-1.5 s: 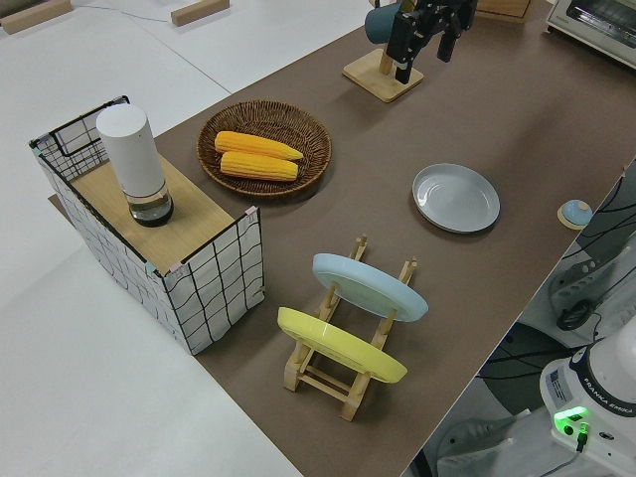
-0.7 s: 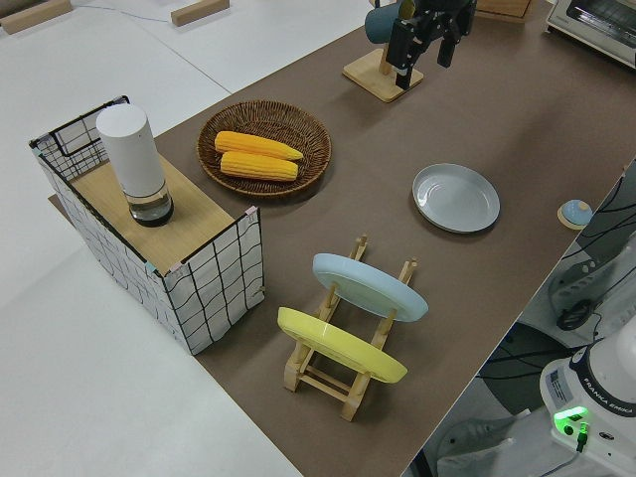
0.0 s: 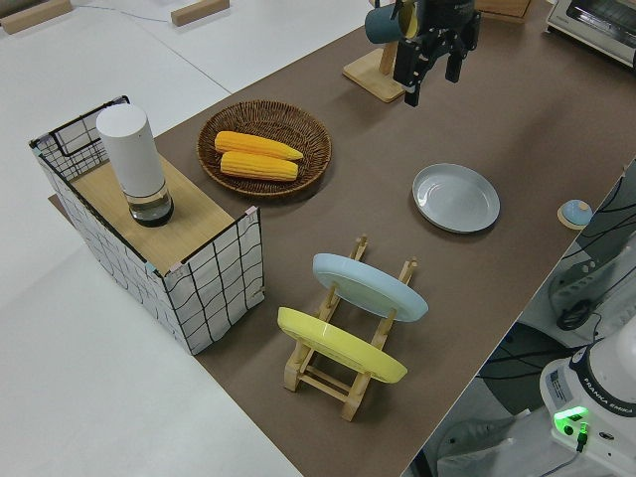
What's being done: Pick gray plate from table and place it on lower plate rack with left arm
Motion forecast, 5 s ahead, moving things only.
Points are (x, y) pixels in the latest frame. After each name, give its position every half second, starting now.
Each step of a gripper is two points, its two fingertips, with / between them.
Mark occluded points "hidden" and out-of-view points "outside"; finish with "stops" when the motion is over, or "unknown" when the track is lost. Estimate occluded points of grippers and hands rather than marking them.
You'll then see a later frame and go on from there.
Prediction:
black robot gripper: (410, 104)/(451, 81) (417, 127)/(454, 102) (423, 150)/(456, 123) (429, 173)/(458, 143) (427, 190)/(455, 161) (425, 206)/(452, 180) (424, 221)/(449, 195) (424, 230)/(450, 204) (426, 227)/(445, 207) (428, 222)/(440, 210) (432, 213)/(437, 207)

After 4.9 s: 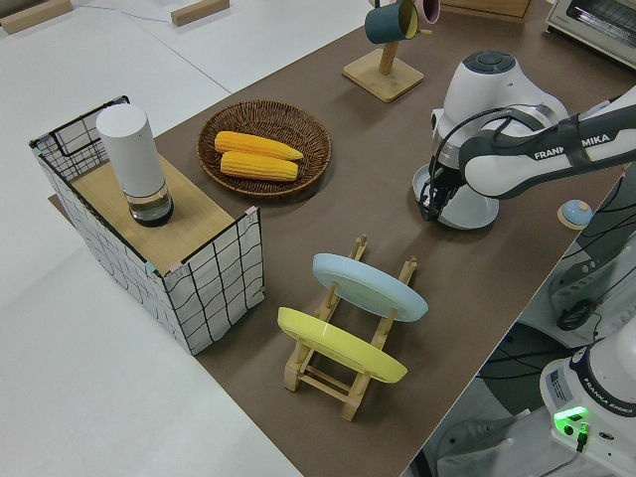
gray plate: (455, 196) (469, 159) (482, 123) (474, 128) (454, 159) (438, 186) (425, 205) (411, 225) (402, 235) (398, 238) (393, 241)
black robot gripper: (430, 219)/(435, 213) (444, 177)/(448, 171) (457, 135)/(461, 129) (451, 131)/(454, 126) (435, 150)/(438, 145) (421, 167)/(424, 162) (412, 185)/(415, 180) (402, 204)/(405, 199) (396, 214)/(400, 211) (393, 218)/(400, 216) (391, 221)/(400, 221)

